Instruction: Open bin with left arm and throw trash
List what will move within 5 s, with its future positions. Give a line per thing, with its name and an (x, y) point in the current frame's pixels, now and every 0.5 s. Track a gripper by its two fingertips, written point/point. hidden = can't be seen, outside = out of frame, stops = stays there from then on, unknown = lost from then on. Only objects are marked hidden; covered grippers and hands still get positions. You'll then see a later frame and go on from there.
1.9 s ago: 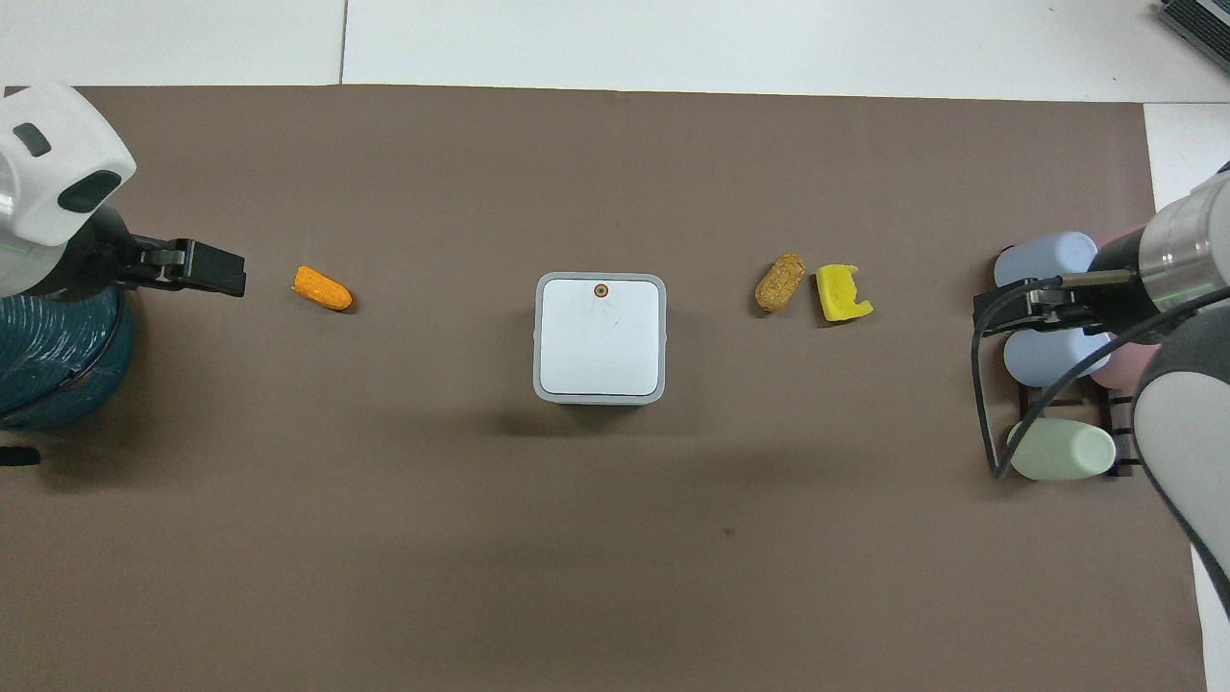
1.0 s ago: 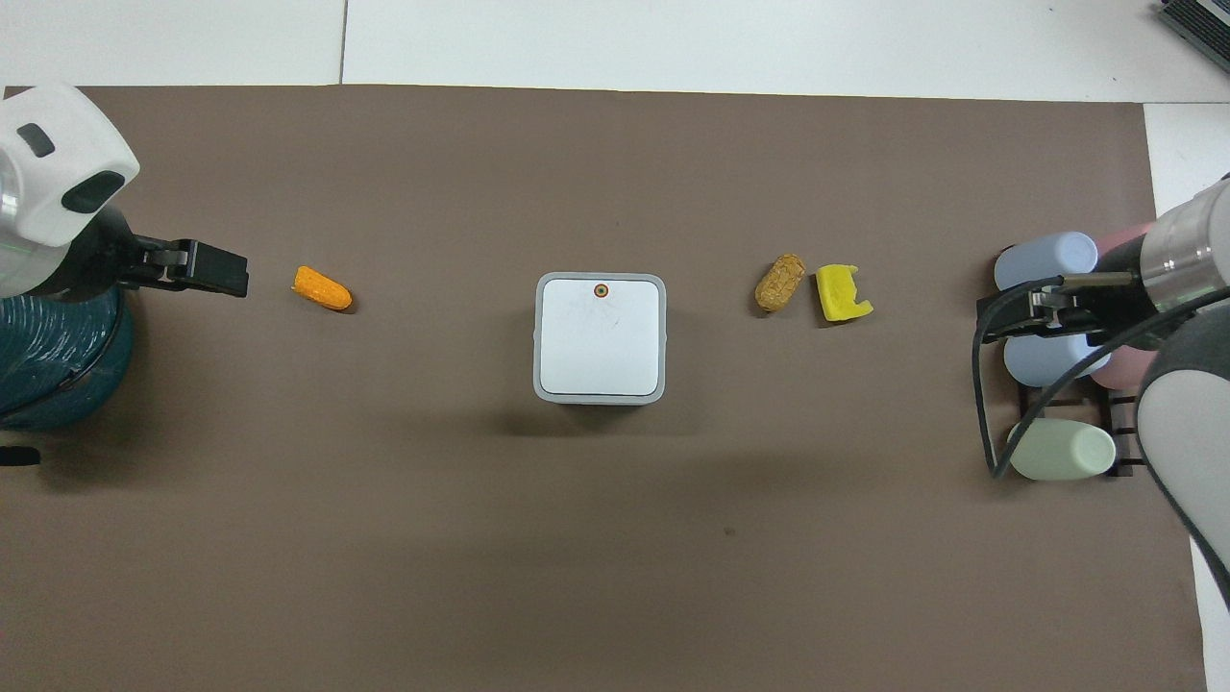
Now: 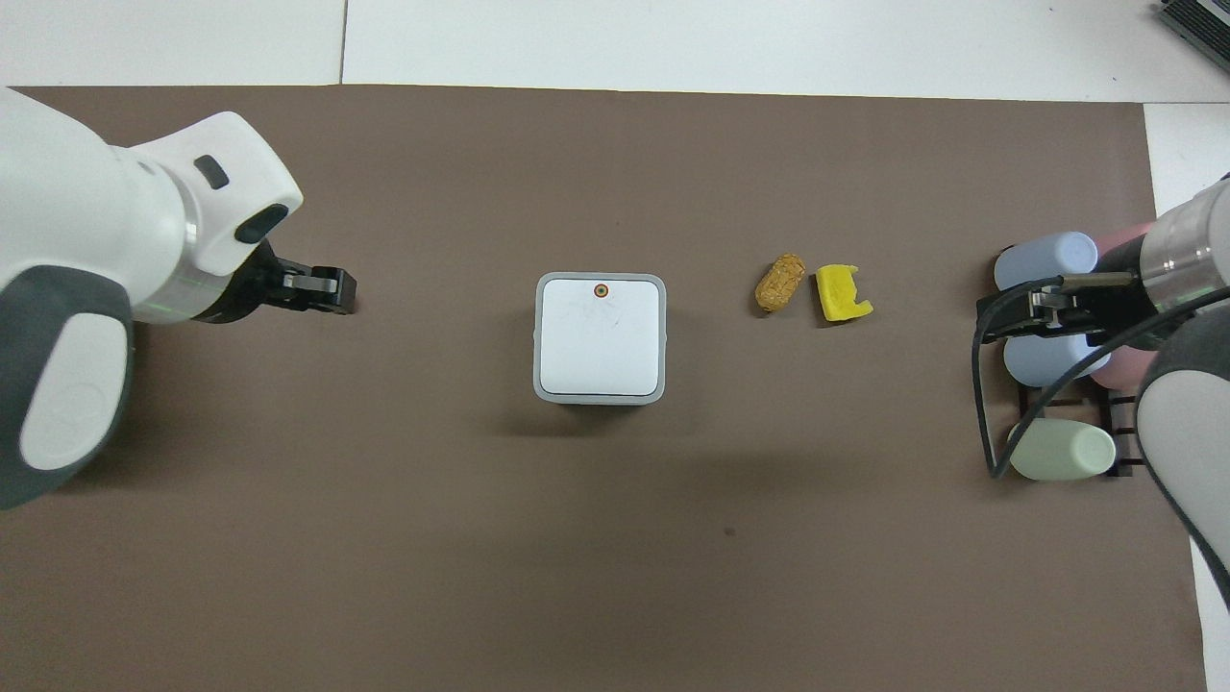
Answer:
white bin lid: (600, 338) (600, 338) (600, 338) (600, 338) (600, 338) (600, 338) (600, 358) (600, 381) stops
brown nugget: (780, 283) (780, 283) (780, 283) (780, 283) (780, 283) (780, 283) (786, 267) (763, 248) (653, 264) (600, 298) hidden
robot's left gripper: (342, 299)/(279, 292) (490, 309)/(484, 309) (596, 303)/(593, 304) (604, 297)/(601, 298) (611, 305)/(609, 305) (614, 303)/(610, 303) (533, 255)/(529, 255) (432, 221)/(419, 223) (404, 229)/(333, 236) (365, 264)/(292, 266) (343, 288)/(276, 298)
robot's right gripper: (1087, 333)/(985, 331) (1090, 333)/(989, 331) (1071, 309)/(974, 306) (948, 282)/(871, 272) (844, 283)/(779, 268) (810, 291)/(758, 281) (802, 277)/(776, 272) (782, 250)/(752, 245) (656, 296)/(625, 293) (620, 325)/(584, 324) (659, 315)/(590, 311)

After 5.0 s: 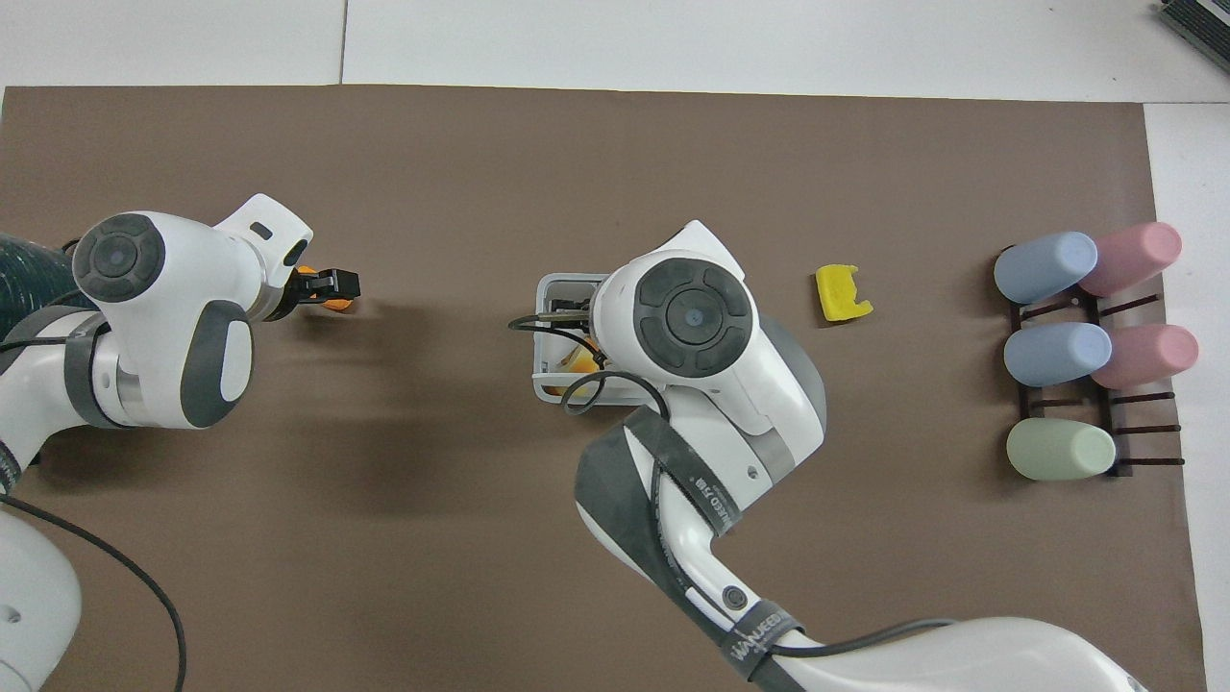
orange carrot piece: (323, 288) (323, 288) (323, 288) (323, 288) (348, 261) hidden hidden (632, 367) (632, 367) (632, 367) hidden
yellow scrap: (842, 292) (842, 292) (842, 292) (842, 292) (836, 293) (829, 287) (821, 276) (812, 288) (746, 302) (658, 315) (604, 316)
robot's left gripper: (343, 287)/(275, 296) (354, 280)/(294, 307) (356, 282)/(311, 307) (345, 286)/(325, 297) (411, 261)/(388, 270) (526, 288)/(500, 296) (632, 335)/(603, 344) (635, 321)/(564, 344) (467, 269)/(387, 281) (273, 247)/(187, 241) (226, 282)/(126, 268)
robot's right gripper: (649, 321)/(580, 317) (803, 258)/(734, 258) (852, 269)/(788, 281) (852, 280)/(800, 298) (825, 292)/(822, 293) (821, 277)/(819, 277) (825, 281)/(822, 281) (800, 291)/(797, 291) (725, 301)/(721, 301) (633, 315)/(629, 315) (642, 323)/(588, 321)

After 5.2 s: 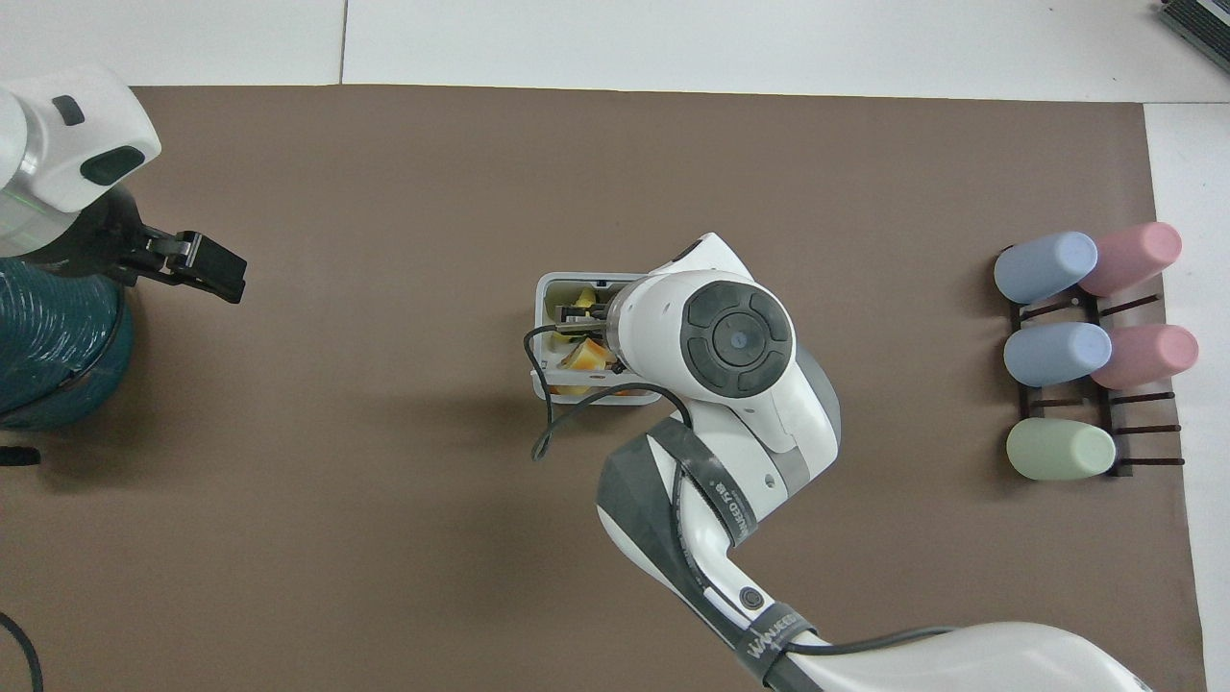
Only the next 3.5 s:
robot's left gripper: (235, 293)/(135, 278) (234, 295)/(136, 280) (234, 284)/(136, 269) (235, 269)/(135, 254) (234, 261)/(134, 246) stops
robot's right gripper: (663, 320)/(588, 316) (780, 299)/(702, 289) (959, 301)/(870, 291) (1069, 290)/(970, 282) (1093, 303)/(992, 293) (1107, 318)/(1005, 307) (1111, 332)/(1008, 326) (1105, 333)/(1005, 325)

